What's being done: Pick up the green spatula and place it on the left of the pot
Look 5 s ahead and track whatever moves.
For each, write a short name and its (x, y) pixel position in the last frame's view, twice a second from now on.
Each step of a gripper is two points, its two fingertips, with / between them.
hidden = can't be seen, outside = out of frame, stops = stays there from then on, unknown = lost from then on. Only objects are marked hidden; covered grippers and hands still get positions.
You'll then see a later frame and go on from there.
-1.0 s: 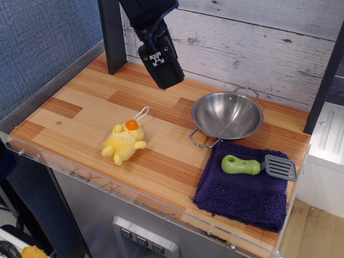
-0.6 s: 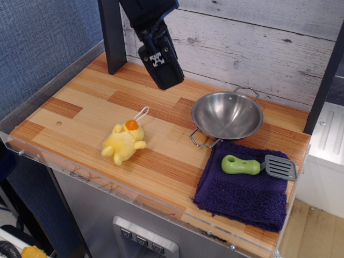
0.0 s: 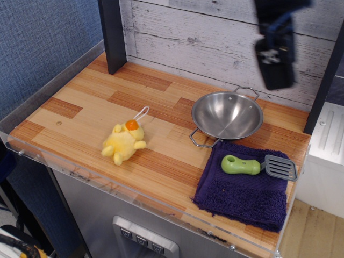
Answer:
green-handled gray spatula: (260, 167) (260, 167) (260, 167) (260, 167) (260, 167) (260, 165) (259, 167) (276, 142) (259, 101) (206, 85) (152, 69)
black robot gripper: (280, 87)/(286, 75) (268, 132)/(285, 107) (248, 168)/(264, 139) (237, 189)/(250, 158) (238, 189)/(247, 159) (238, 179)/(244, 163) (238, 179)/(242, 166) (254, 153)/(258, 140) (235, 112)/(240, 102) (187, 98)/(187, 87) (138, 83)/(135, 73)

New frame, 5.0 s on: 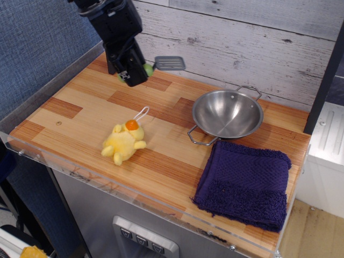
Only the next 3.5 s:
green-handled gray spatula: (152, 69) (145, 80) (141, 90) (143, 90) stops
black robot gripper: (138, 83)/(135, 73) (134, 93)/(130, 83) (132, 101)/(128, 92) (136, 103)/(125, 89) (140, 108)/(122, 86) (147, 59)/(129, 43) (154, 10)/(136, 0) (156, 3)/(138, 0)

